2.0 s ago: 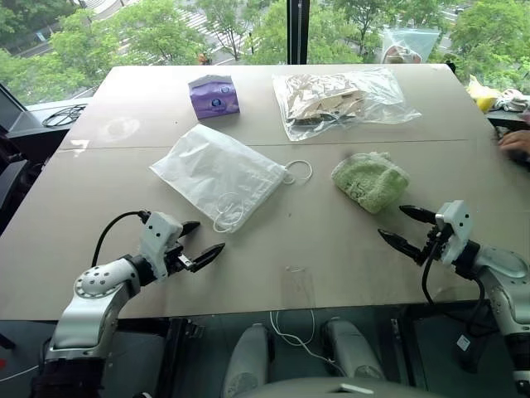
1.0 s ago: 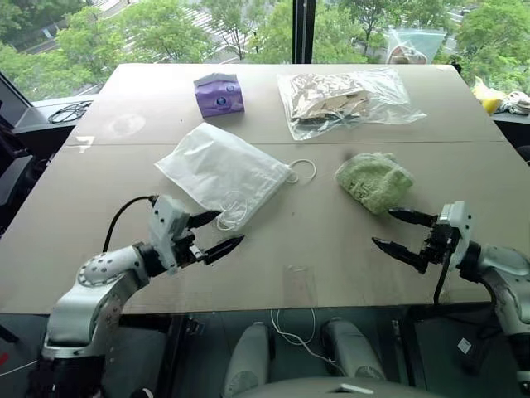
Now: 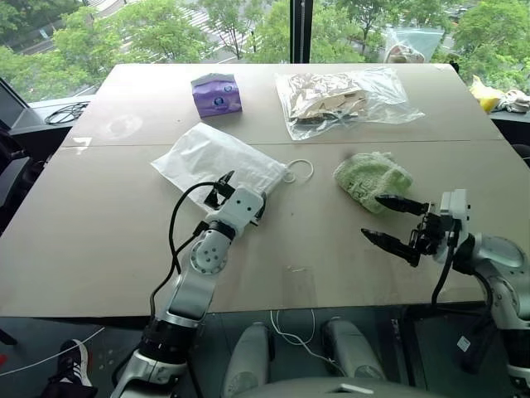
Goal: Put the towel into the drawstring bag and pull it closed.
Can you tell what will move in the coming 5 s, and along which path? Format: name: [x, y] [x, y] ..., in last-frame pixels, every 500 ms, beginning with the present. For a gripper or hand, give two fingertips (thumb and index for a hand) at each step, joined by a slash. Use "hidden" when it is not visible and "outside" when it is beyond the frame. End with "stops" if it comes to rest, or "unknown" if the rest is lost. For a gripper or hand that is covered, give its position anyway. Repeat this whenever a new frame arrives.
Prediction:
white drawstring bag: [220, 173] [213, 164] [204, 154] [211, 145] [217, 143] [222, 140] [226, 140] [229, 143] [230, 131] [247, 137] [261, 130]
green towel: [373, 181] [373, 181] [373, 181] [373, 181] [371, 182] [370, 184] [335, 189] [285, 195] [258, 174] [261, 159] [270, 148]
left gripper: [234, 171]/[265, 192] [226, 169]/[247, 182] [219, 165]/[226, 169] [211, 147]/[215, 149] [213, 137]/[216, 139] [215, 127]/[218, 129] [217, 125]/[220, 127] [221, 133]/[224, 134] [238, 123]/[241, 125] [242, 129]/[245, 131] [259, 137]/[262, 139]
right gripper: [375, 197]/[361, 230] [377, 194]/[362, 225] [378, 192]/[361, 222] [393, 172]/[369, 193] [383, 178]/[368, 191] [373, 184]/[366, 189] [338, 190]/[333, 194] [291, 197]/[287, 200] [266, 176]/[263, 179] [268, 161]/[264, 164] [279, 155]/[276, 158]

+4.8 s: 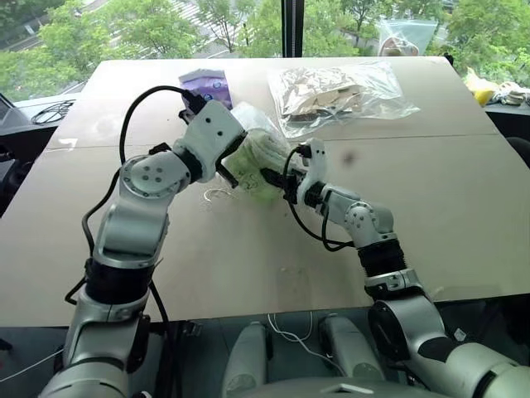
white drawstring bag: [248, 141] [282, 114] [258, 135] [258, 132] [255, 134] [252, 137] [249, 139] [250, 139] [251, 139] [252, 135] [252, 133]
green towel: [258, 163] [290, 126] [272, 133] [267, 144] [262, 147] [257, 148] [251, 149] [252, 149] [253, 149] [258, 146] [261, 146]
left gripper: [244, 131]/[247, 133] [282, 146]/[284, 148] [288, 143]/[291, 146] [261, 112]/[264, 114] [250, 107]/[252, 109] [242, 109]/[245, 112] [234, 111]/[237, 114] [236, 113]/[238, 115] [239, 114]/[241, 116] [244, 117]/[246, 119] [249, 121]/[250, 123]
right gripper: [263, 168]/[260, 171] [302, 135]/[300, 138] [286, 143]/[282, 148] [286, 166]/[269, 170] [284, 166]/[267, 171] [281, 161]/[269, 167] [279, 155]/[270, 163] [284, 146]/[270, 165] [287, 138]/[273, 164] [302, 127]/[285, 153] [306, 123]/[286, 148]

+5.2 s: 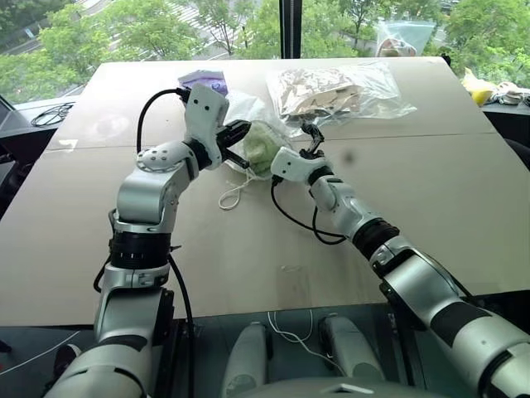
green towel: [262, 147] [263, 147] [262, 145] [260, 149] [263, 149] [266, 148] [267, 149] [269, 148] [270, 149] [272, 151] [277, 157]
left gripper: [250, 122]/[252, 124] [250, 124]/[252, 126] [252, 125]/[253, 128] [253, 126]/[255, 129] [256, 121]/[258, 124] [258, 122]/[260, 124] [260, 123]/[262, 126] [263, 126]/[265, 128] [268, 132]/[270, 134] [273, 136]/[275, 138] [281, 143]/[282, 146]
right gripper: [302, 124]/[282, 149] [301, 126]/[287, 149] [291, 97]/[272, 129] [301, 112]/[282, 139] [279, 124]/[272, 152] [290, 138]/[288, 160] [289, 138]/[289, 156] [297, 136]/[294, 140] [294, 138]/[291, 141] [294, 136]/[292, 139] [302, 143]/[300, 146]
human hand: outside outside outside outside outside outside outside [523, 166]/[518, 157] [513, 153]/[502, 140] [509, 149]/[500, 138] outside

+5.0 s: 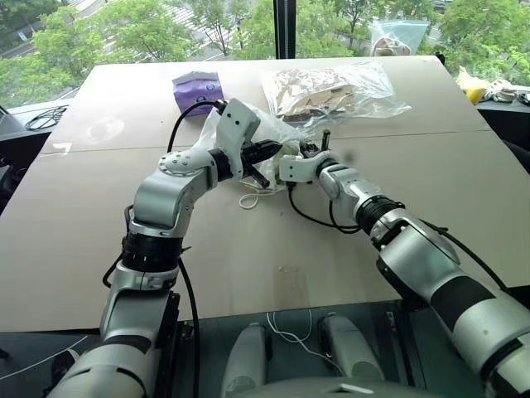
white drawstring bag: [255, 143] [259, 143] [267, 149] [289, 142] [291, 145] [288, 151] [288, 154] [294, 152] [310, 157] [315, 158] [316, 158]
green towel: [277, 157] [277, 158] [270, 167] [296, 159] [300, 164] [293, 172] [290, 177] [293, 172] [300, 174] [303, 174] [304, 175]
left gripper: [281, 143]/[282, 146] [272, 139]/[274, 142] [264, 130]/[266, 133] [269, 129]/[271, 132] [282, 144]/[283, 147] [296, 166]/[297, 168] [305, 179]/[306, 181] [292, 153]/[295, 156] [293, 149]/[296, 152] [294, 150]/[296, 154] [292, 153]/[295, 157]
right gripper: [302, 143]/[300, 146] [300, 137]/[297, 139] [287, 146]/[285, 148] [350, 136]/[348, 137] [359, 138]/[357, 140] [336, 134]/[333, 136] [319, 141]/[317, 143] [322, 175]/[319, 177] [330, 210]/[325, 217] [329, 201]/[311, 223] [311, 201]/[291, 221]

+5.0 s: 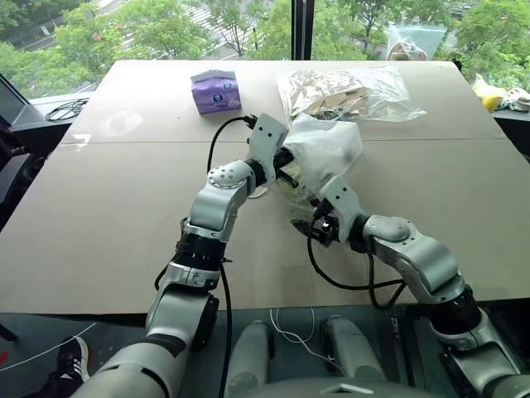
white drawstring bag: [316, 158] [309, 148] [309, 148] [307, 155] [307, 155] [307, 158] [314, 165] [320, 173] [324, 177] [326, 173] [335, 166]
green towel: [304, 175] [304, 162] [304, 162] [301, 167] [301, 167] [300, 171] [303, 179] [306, 188] [307, 192] [312, 188] [327, 181]
left gripper: [292, 153]/[295, 157] [296, 153]/[298, 157] [296, 153]/[298, 157] [291, 158]/[294, 161] [291, 159]/[294, 162] [291, 163]/[293, 165] [292, 165]/[295, 167] [293, 167]/[296, 169] [294, 167]/[297, 170] [301, 167]/[304, 169] [319, 169]/[321, 171]
right gripper: [311, 201]/[291, 221] [315, 187]/[300, 203] [318, 184]/[310, 203] [310, 197]/[303, 204] [297, 199]/[294, 201] [293, 208]/[291, 211] [309, 239]/[307, 242] [324, 270]/[322, 274] [329, 278]/[327, 283] [331, 224]/[329, 228] [345, 133]/[342, 136]

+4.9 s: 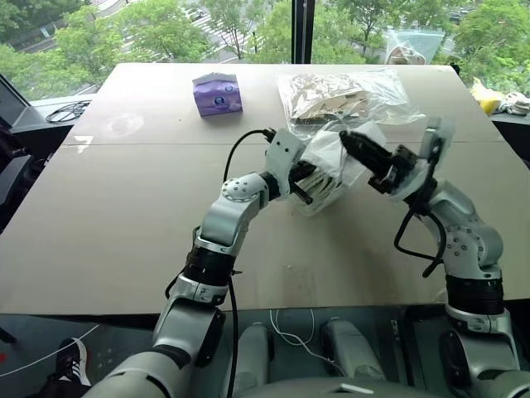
white drawstring bag: [333, 166] [344, 168] [354, 170] [353, 167] [357, 167] [358, 166] [357, 166] [357, 166] [357, 166] [356, 169] [355, 171]
green towel: [325, 181] [339, 183] [353, 186] [350, 176] [352, 173] [353, 172] [352, 172] [352, 172] [352, 172] [349, 176] [346, 179]
left gripper: [315, 165]/[316, 167] [337, 183]/[338, 186] [359, 201]/[360, 204] [361, 186]/[363, 189] [357, 183]/[358, 186] [355, 183]/[356, 186] [353, 183]/[355, 186] [352, 182]/[354, 186] [353, 182]/[354, 186] [355, 185]/[366, 198] [296, 181]/[312, 196]
right gripper: [343, 130]/[340, 133] [355, 145]/[352, 147] [368, 159]/[364, 162] [374, 235]/[371, 238] [382, 251]/[379, 254] [375, 243]/[371, 247] [364, 233]/[359, 238] [355, 226]/[350, 231] [376, 208]/[373, 211] [429, 164]/[425, 166] [435, 155]/[432, 157]

